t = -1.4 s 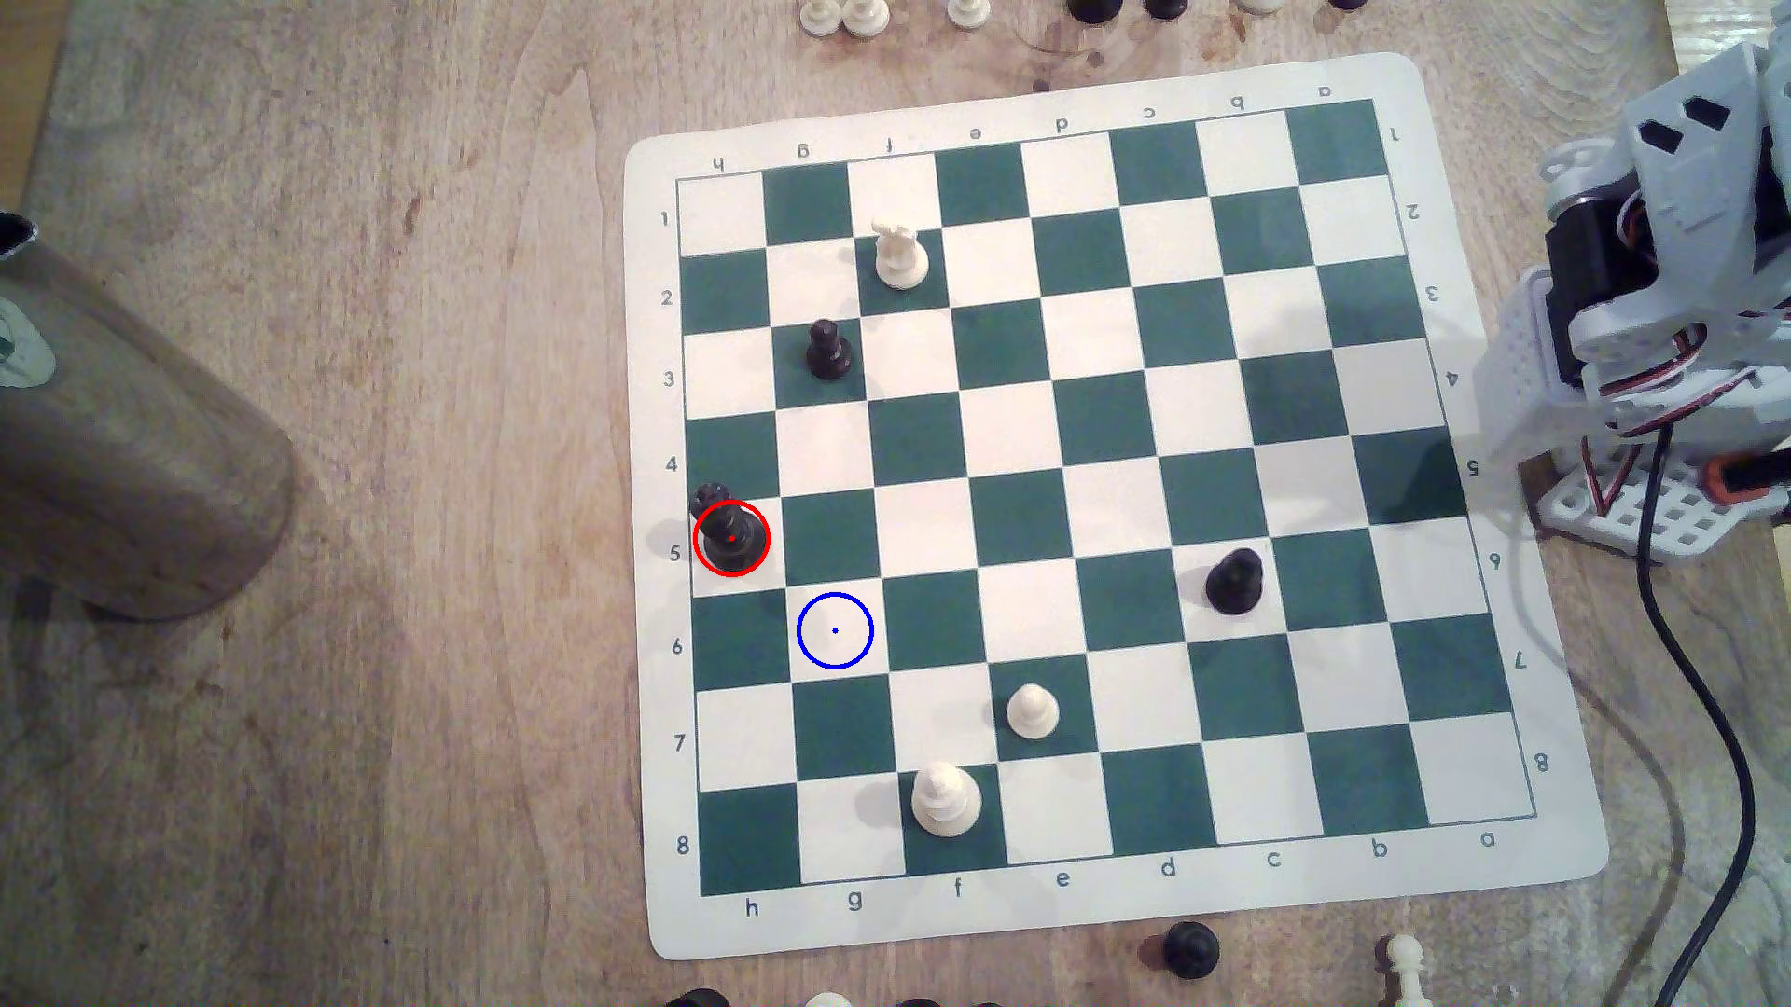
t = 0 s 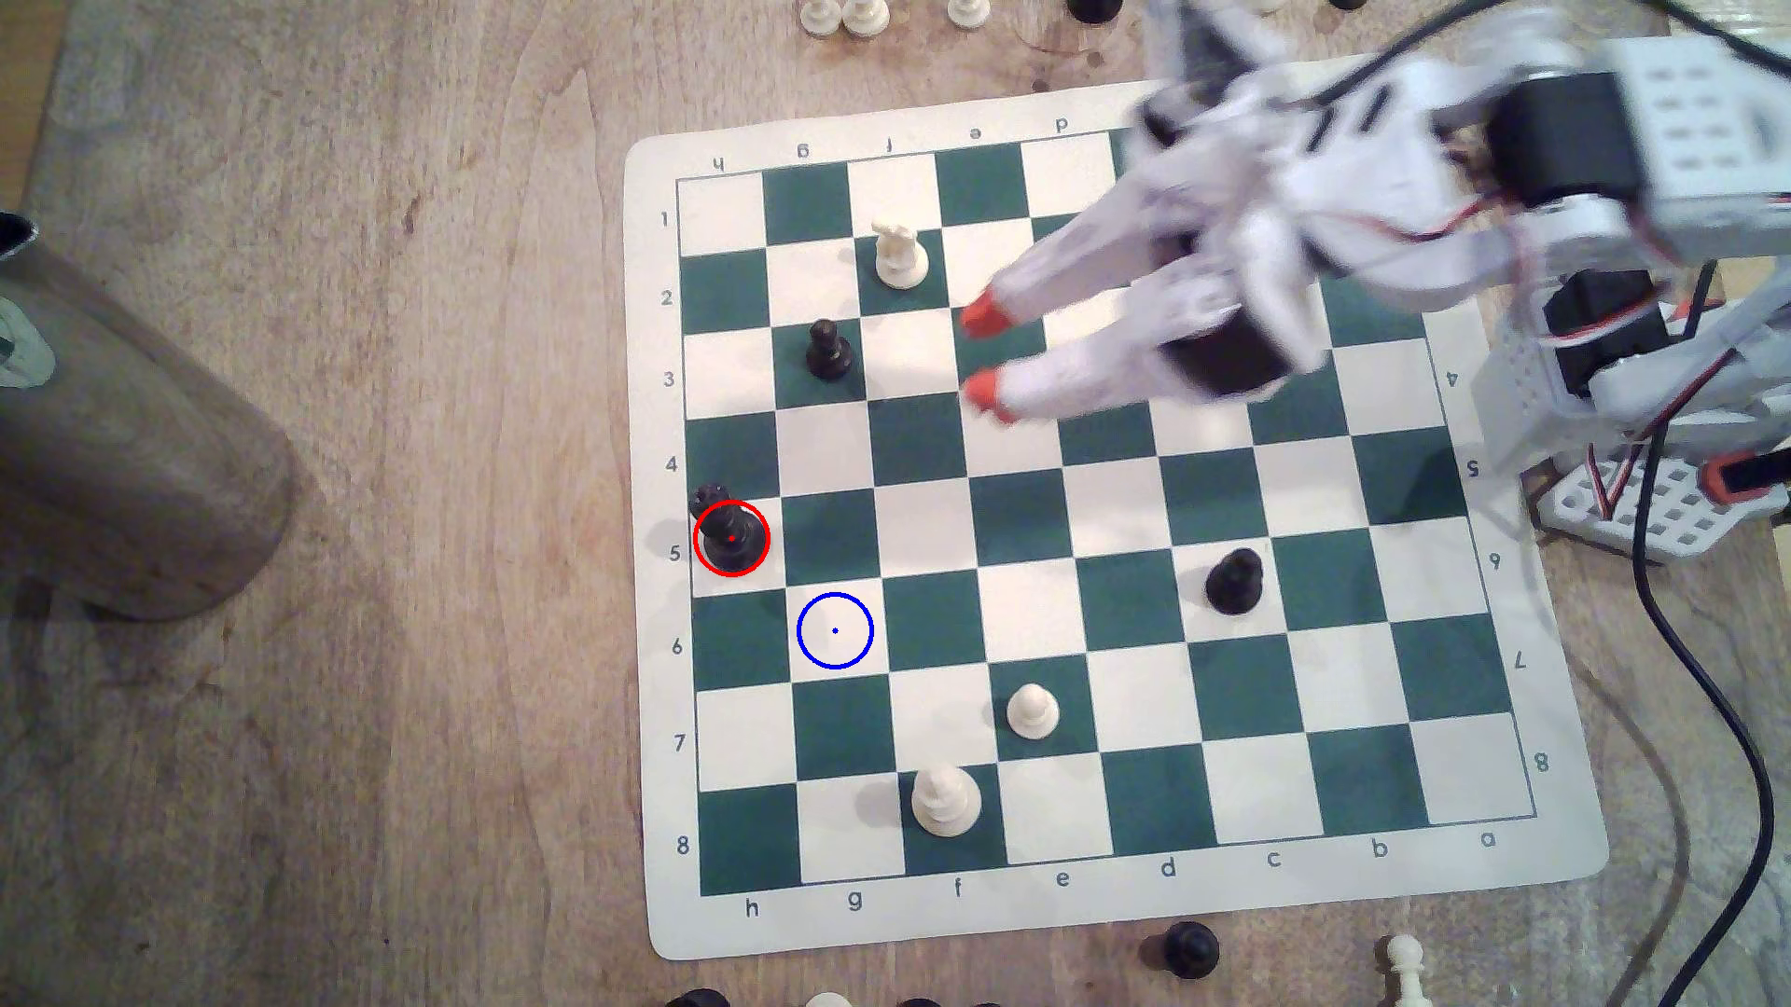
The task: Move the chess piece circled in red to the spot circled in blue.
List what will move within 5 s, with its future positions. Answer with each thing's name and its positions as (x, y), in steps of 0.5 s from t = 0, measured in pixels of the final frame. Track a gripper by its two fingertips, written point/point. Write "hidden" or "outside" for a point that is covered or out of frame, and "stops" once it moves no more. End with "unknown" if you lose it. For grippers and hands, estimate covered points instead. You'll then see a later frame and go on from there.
black chess king: (728, 529) (728, 529) (728, 529) (728, 529) (728, 529) (728, 529) (728, 529) (728, 529) (741, 542) (774, 577) (808, 611)
gripper: (958, 338)/(964, 379) (834, 417)/(838, 482) (769, 444)/(777, 515) (727, 461)/(734, 525) (708, 486)/(716, 550) (692, 491)/(699, 550) (696, 505)/(703, 554) (701, 505)/(703, 524) (699, 503)/(701, 521) (752, 586)/(756, 605) (782, 602)/(787, 621)

